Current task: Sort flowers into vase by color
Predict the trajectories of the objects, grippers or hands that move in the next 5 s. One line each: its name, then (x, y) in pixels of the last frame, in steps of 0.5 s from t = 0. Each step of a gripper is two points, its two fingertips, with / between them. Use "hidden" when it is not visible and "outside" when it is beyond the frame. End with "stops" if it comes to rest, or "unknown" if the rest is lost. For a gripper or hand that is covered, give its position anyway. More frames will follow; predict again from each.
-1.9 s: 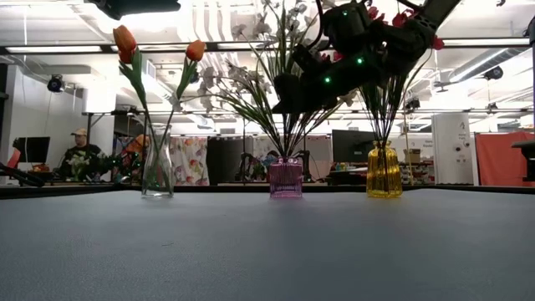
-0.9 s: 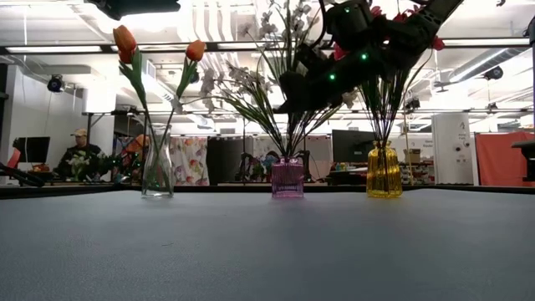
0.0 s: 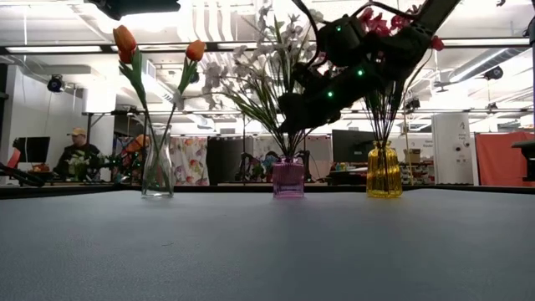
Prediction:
robot's left gripper: (179, 6)/outside (179, 6)/outside (179, 6)/outside (179, 7)/outside (179, 7)/outside (179, 7)/outside (179, 7)/outside (179, 7)/outside (179, 7)/outside (178, 1)/outside outside
robot's right gripper: (280, 129)/(280, 129) (280, 131)/(280, 131) (274, 128)/(280, 127) (270, 119)/(279, 118) (266, 107)/(277, 106) (261, 92)/(274, 91) (264, 78)/(277, 78) (261, 59)/(275, 61) (268, 43)/(282, 49) outside outside

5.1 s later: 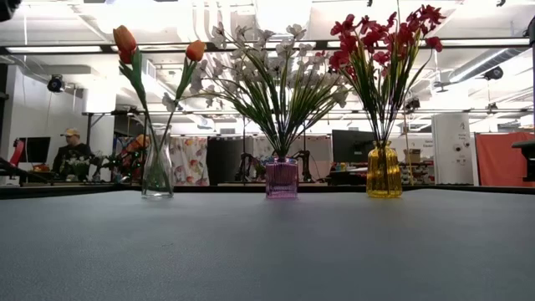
robot's right gripper: outside outside outside outside outside outside outside outside outside outside outside/(415, 27)

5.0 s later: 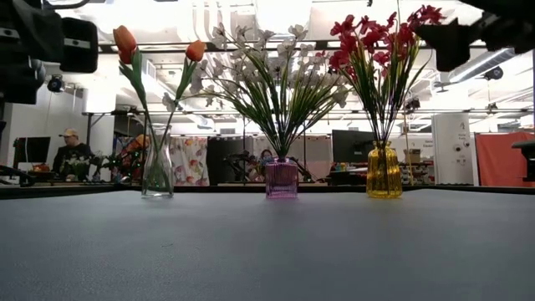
robot's left gripper: outside (8, 4)/outside (8, 9)/outside stops
robot's right gripper: outside/(415, 27) outside/(428, 25) (453, 30)/(420, 51) (440, 43)/(414, 61) stops

